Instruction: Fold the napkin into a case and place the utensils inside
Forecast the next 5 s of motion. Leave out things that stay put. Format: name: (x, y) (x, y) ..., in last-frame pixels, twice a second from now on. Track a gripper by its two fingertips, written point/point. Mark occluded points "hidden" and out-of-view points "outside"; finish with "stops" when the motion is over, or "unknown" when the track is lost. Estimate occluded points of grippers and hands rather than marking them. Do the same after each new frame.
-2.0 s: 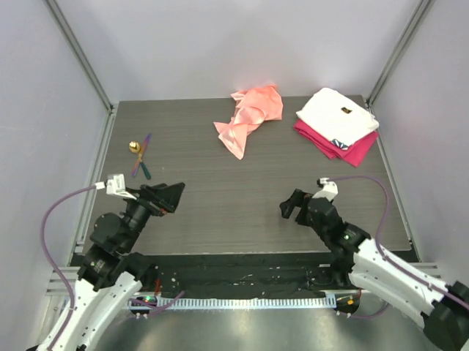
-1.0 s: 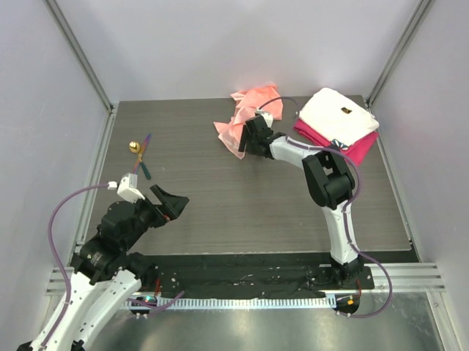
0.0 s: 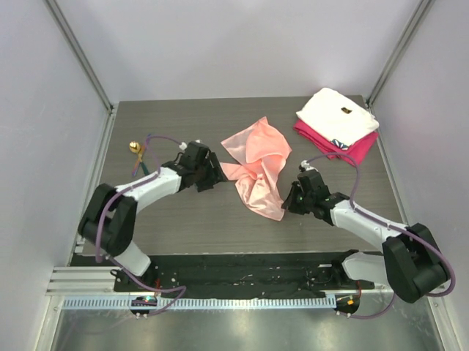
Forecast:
pink satin napkin: (259, 166) (261, 167) (259, 170) (252, 181) (245, 192) (240, 201) (241, 201) (242, 200) (240, 205) (238, 146) (235, 173)
robot's left gripper: (213, 186)/(226, 179) (220, 177)/(233, 170) (225, 168)/(225, 168) (211, 178)/(211, 178) (204, 195)/(204, 195) (199, 210)/(199, 210) (201, 208)/(201, 208) (200, 209)/(200, 209) (193, 206)/(193, 206) (162, 136)/(162, 136) (137, 143)/(137, 143)
robot's right gripper: (284, 206)/(284, 206) (291, 205)/(291, 205) (291, 206)/(291, 206) (279, 228)/(286, 230) (249, 161)/(263, 161) (203, 167)/(213, 164) (197, 182)/(207, 177) (196, 187)/(207, 178) (210, 172)/(210, 172) (273, 85)/(273, 85) (319, 139)/(319, 139)

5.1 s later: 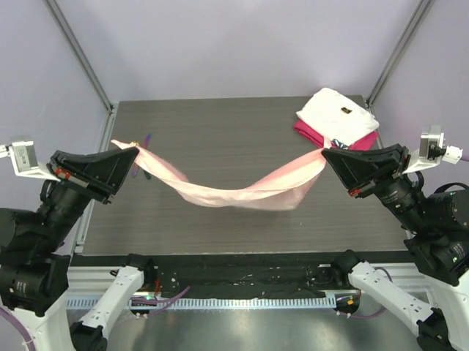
pink satin napkin: (234, 187) (235, 189) (238, 181) (239, 167) stops
robot's left gripper: (137, 142)/(137, 142) (166, 113)/(166, 113) (184, 129)/(184, 129) (170, 112)/(180, 103) (173, 155)/(186, 147) (159, 200)/(175, 189) (161, 209)/(176, 198) (161, 213)/(176, 201) (162, 223)/(176, 211) (166, 227)/(178, 218) (169, 225)/(180, 217)
robot's right gripper: (323, 144)/(323, 144) (295, 111)/(295, 111) (288, 124)/(288, 124) (274, 93)/(285, 96) (294, 136)/(308, 142) (308, 206)/(317, 210) (307, 206)/(316, 211) (305, 207)/(313, 212) (308, 207)/(308, 208) stops

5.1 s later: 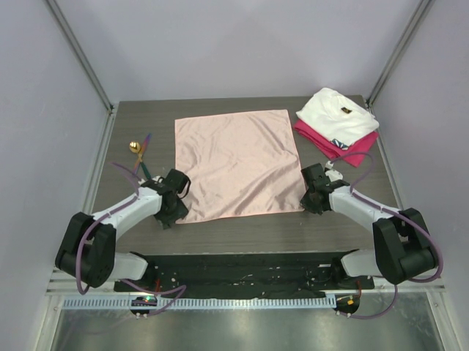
pink satin napkin: (238, 165) (239, 165) (239, 165) (240, 165) (237, 187) (235, 201) (234, 197) (234, 184) (232, 179) (232, 190) (231, 193)
robot's left gripper: (170, 225)/(181, 218) (175, 222)/(180, 218) (179, 202)/(179, 202) (151, 148)/(151, 148) (129, 122)/(129, 122) (172, 130)/(172, 130) (182, 139)/(182, 139) (174, 125)/(174, 125) (174, 137)/(174, 137) (167, 177)/(167, 177) (169, 208)/(169, 208)
robot's right gripper: (306, 208)/(307, 208) (306, 208)/(307, 209) (302, 197)/(303, 197) (333, 150)/(334, 150) (357, 129)/(358, 128) (307, 140)/(308, 140) (301, 134)/(301, 134) (295, 119)/(295, 119) (294, 130)/(294, 130) (298, 175)/(299, 176) (297, 208)/(298, 208)

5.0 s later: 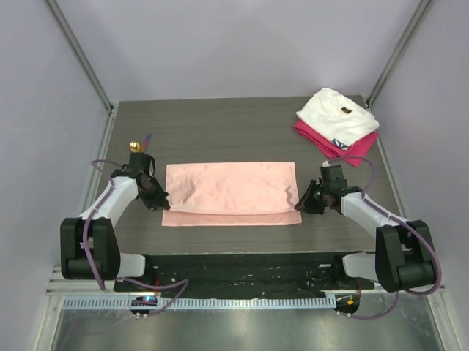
robot's left gripper: (168, 207)/(168, 207) (172, 209)/(172, 209) (170, 209)/(170, 209) (169, 219)/(169, 219) (168, 218)/(168, 218) (160, 218)/(168, 210) (173, 209)/(175, 207) (169, 206)/(173, 203) (175, 170)/(175, 170) (171, 172)/(171, 172) (170, 171)/(171, 170)
robot's right gripper: (297, 208)/(298, 208) (301, 199)/(302, 199) (302, 199)/(303, 199) (300, 209)/(300, 209) (299, 208)/(299, 208) (297, 206)/(304, 209) (295, 198)/(301, 201) (293, 199)/(300, 202) (287, 155)/(290, 157) (285, 158)/(287, 159) (286, 155)/(293, 158)

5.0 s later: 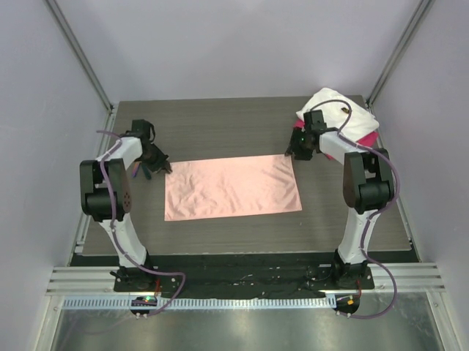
pink satin napkin: (231, 187) (231, 187) (231, 187) (233, 186) (241, 187) (244, 188) (242, 188) (234, 188) (234, 187) (240, 187) (243, 187)
robot's left gripper: (170, 171)/(171, 170) (187, 177)/(190, 174) (201, 189)/(208, 185) (201, 189)/(208, 185) (201, 191)/(209, 187) (200, 193)/(206, 189) (195, 199)/(200, 195) (187, 200)/(191, 197) (195, 192)/(199, 189) stops
robot's right gripper: (286, 155)/(295, 158) (289, 169)/(304, 171) (284, 187)/(301, 187) (288, 186)/(297, 186) (301, 185)/(301, 185) (320, 179)/(320, 179) (265, 172)/(265, 172) (235, 179)/(235, 179) (278, 172)/(278, 172) (297, 189)/(311, 192) (303, 182)/(310, 183)

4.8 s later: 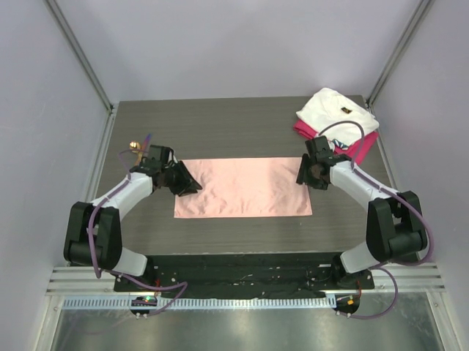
pink satin napkin: (243, 187) (243, 187) (243, 187) (244, 188) (246, 187) (248, 186) (263, 186) (260, 187) (242, 188) (236, 187) (234, 185)
robot's left gripper: (197, 191)/(201, 187) (198, 191)/(202, 188) (198, 191)/(202, 188) (198, 192)/(202, 188) (198, 192)/(202, 188) (197, 193)/(201, 190) (203, 191)/(205, 189) (212, 199)/(214, 198) (212, 200)/(214, 199) (208, 200)/(209, 199) (210, 203)/(211, 202)
robot's right gripper: (301, 183)/(314, 187) (302, 182)/(309, 184) (301, 184)/(310, 186) (303, 185)/(313, 186) (304, 186)/(311, 187) (309, 186)/(309, 186) (324, 172)/(324, 172) (303, 159)/(303, 159) (239, 178)/(239, 178) (234, 178)/(234, 178) (229, 171)/(229, 171)

